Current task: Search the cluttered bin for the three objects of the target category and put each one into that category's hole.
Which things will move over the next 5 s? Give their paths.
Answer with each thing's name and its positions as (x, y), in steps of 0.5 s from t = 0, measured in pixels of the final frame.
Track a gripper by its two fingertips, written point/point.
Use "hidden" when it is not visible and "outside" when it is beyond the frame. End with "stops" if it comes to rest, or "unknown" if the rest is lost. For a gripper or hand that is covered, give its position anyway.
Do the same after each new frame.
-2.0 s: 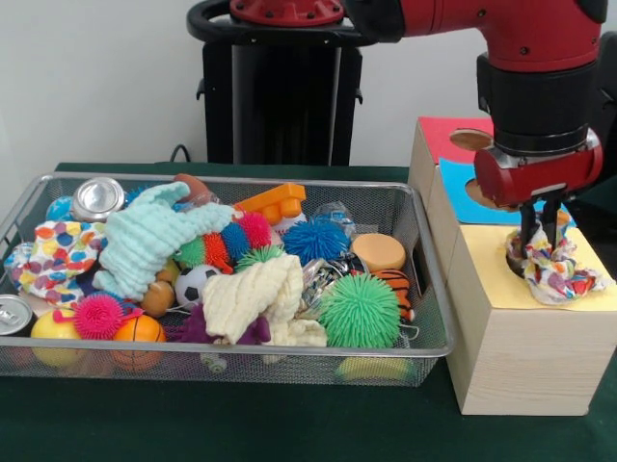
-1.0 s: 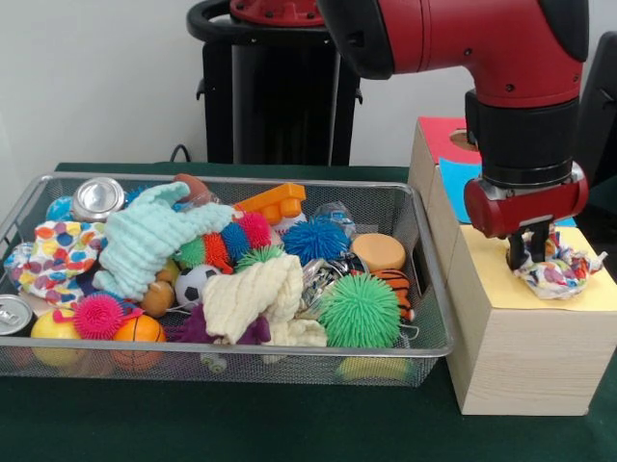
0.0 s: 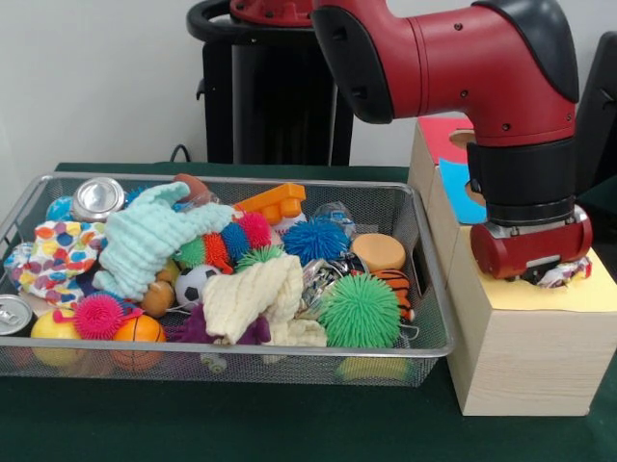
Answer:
gripper: (537, 330)/(537, 330) (534, 333)/(534, 333) (541, 330)/(535, 332) (540, 321)/(528, 324) (542, 296)/(523, 301) (546, 259)/(523, 267) (554, 235)/(514, 245) (540, 226)/(527, 229) (542, 218)/(542, 218) (563, 208)/(563, 208) (615, 204)/(615, 204)

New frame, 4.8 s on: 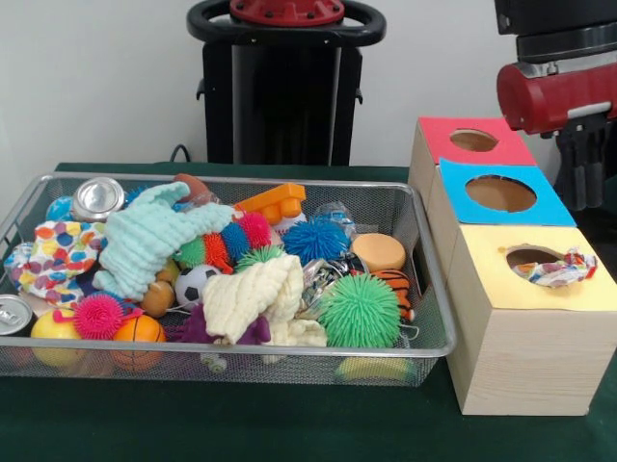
gripper: (579, 205)/(579, 205) outside outside (598, 258)/(598, 258) (583, 261)/(583, 261) (588, 262)/(588, 262) (576, 265)/(576, 265) (526, 282)/(519, 283) (538, 280)/(487, 293) (558, 273)/(508, 287) (576, 207)/(523, 222)

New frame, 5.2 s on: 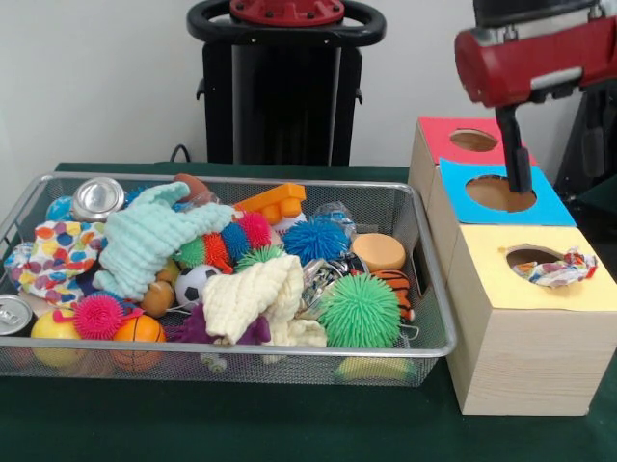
gripper: (579, 182)/(526, 197) (588, 101)/(531, 118) (598, 77)/(530, 98) (526, 70)/(452, 91) (395, 41)/(319, 60) (314, 24)/(232, 43) (280, 27)/(191, 46) (220, 22)/(132, 44) (128, 27)/(39, 49) (49, 55)/outside (52, 78)/outside

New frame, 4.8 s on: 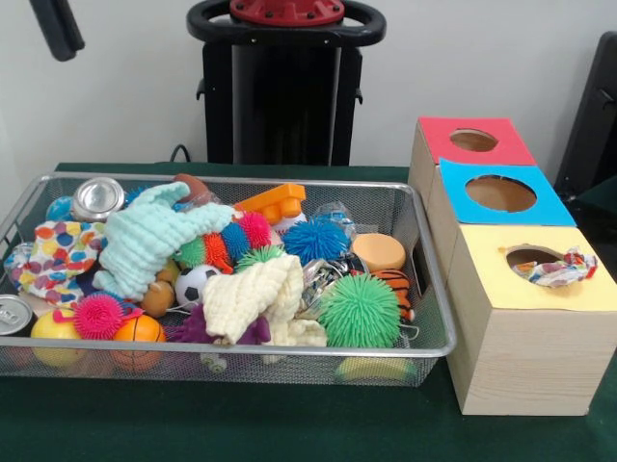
gripper: (39, 66)/outside (86, 114)/(0, 136) (165, 154)/(85, 176) (174, 165)/(97, 188) (157, 170)/(79, 189) (94, 131)/(2, 137) (104, 47)/(3, 39) (157, 48)/(60, 38) (163, 131)/(79, 132) (140, 186)/(64, 193) (139, 222)/(68, 231)

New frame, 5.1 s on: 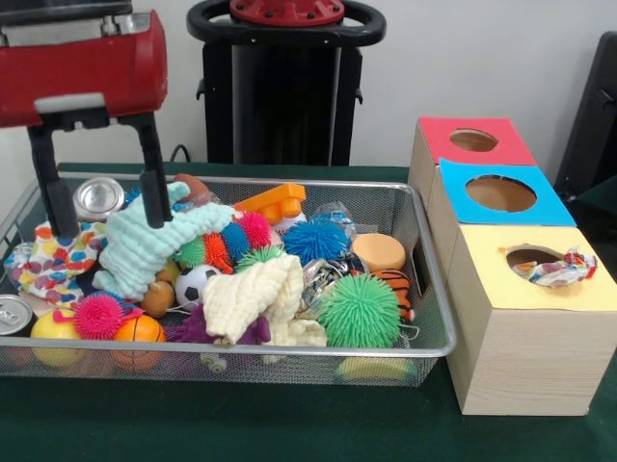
gripper: (141, 239)/(72, 250) (135, 260)/(70, 273) (90, 255)/(25, 266) (10, 211)/outside (30, 182)/outside (81, 170)/(26, 178) (95, 178)/(41, 186) (109, 206)/(59, 214) (118, 235)/(71, 244) (96, 266)/(52, 274) (57, 271)/(13, 278)

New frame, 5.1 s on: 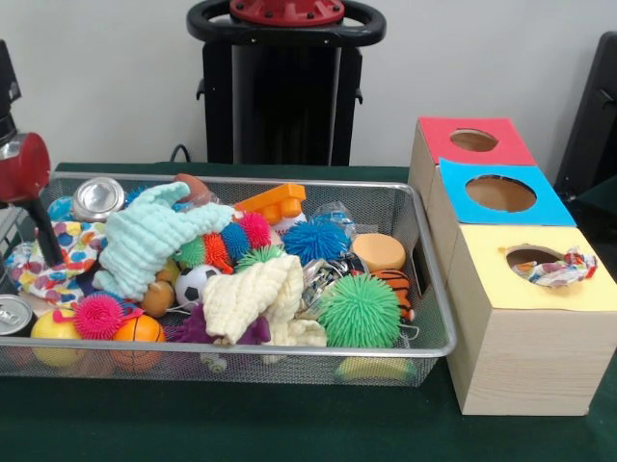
polka-dot cloth: (60, 260) (60, 260) (60, 260) (60, 260) (60, 260) (60, 260) (63, 261) (65, 266) (44, 270) (39, 277) (39, 277)
gripper: (55, 271)/(11, 277) (3, 231)/outside (9, 195)/outside (61, 187)/(25, 193) (92, 195)/(58, 202) (115, 208)/(83, 216) (137, 220)/(106, 229) (142, 239)/(113, 248) (127, 248)/(98, 256) (108, 237)/(77, 246) (83, 218)/(48, 227)

